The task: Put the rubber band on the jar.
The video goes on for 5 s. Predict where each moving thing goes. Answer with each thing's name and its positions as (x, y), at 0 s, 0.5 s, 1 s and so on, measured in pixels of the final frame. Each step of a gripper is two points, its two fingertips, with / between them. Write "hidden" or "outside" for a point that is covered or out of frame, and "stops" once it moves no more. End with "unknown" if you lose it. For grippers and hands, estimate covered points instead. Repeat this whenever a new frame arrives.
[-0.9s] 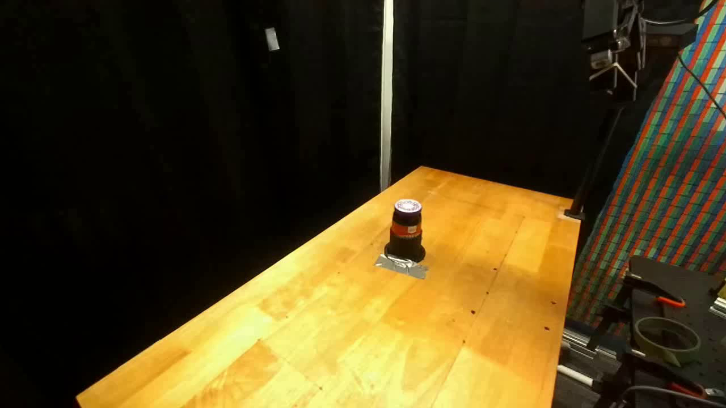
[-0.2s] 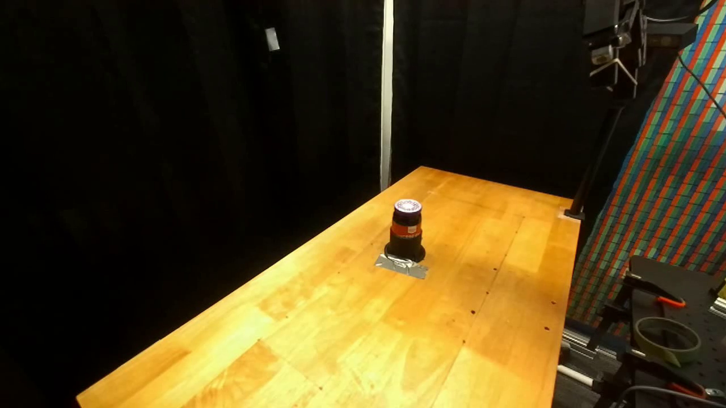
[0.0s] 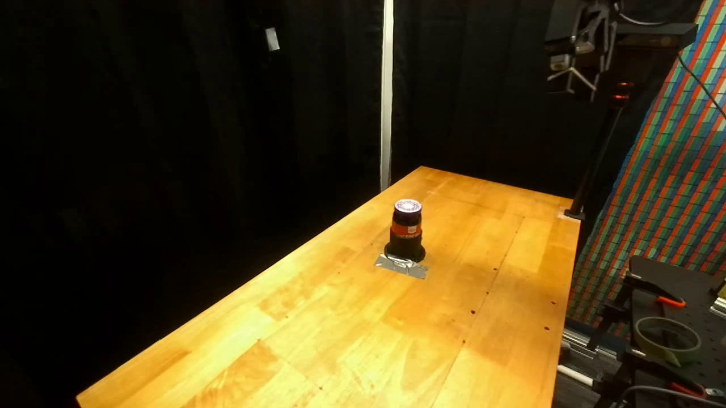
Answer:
rubber band: (572, 78) (437, 112) (391, 153) (397, 181) (404, 193) (406, 200) (405, 203) (403, 205) stops
gripper: (581, 102)/(558, 93) (448, 121)/(418, 119) (404, 155)/(375, 159) (410, 182)/(382, 191) (419, 194)/(391, 204) (420, 201)/(392, 211) (419, 206)/(391, 216) (417, 207)/(389, 217) stops

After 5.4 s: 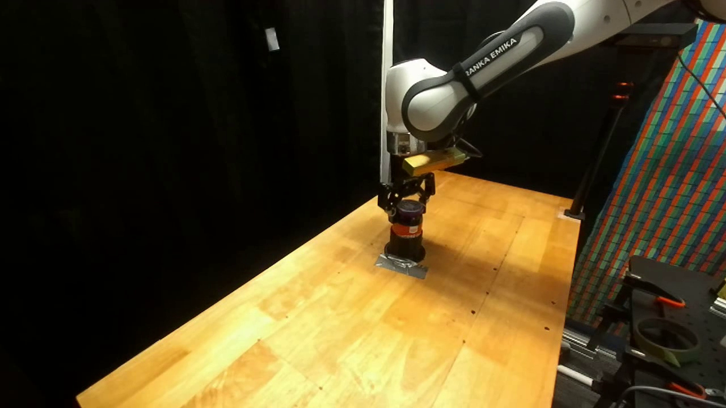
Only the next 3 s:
gripper: (421, 212)/(394, 222) (426, 213)/(398, 223) (431, 218)/(403, 227) (440, 222)/(412, 229) (438, 226)/(422, 228) (435, 228)/(434, 228) (434, 221)/(434, 221)

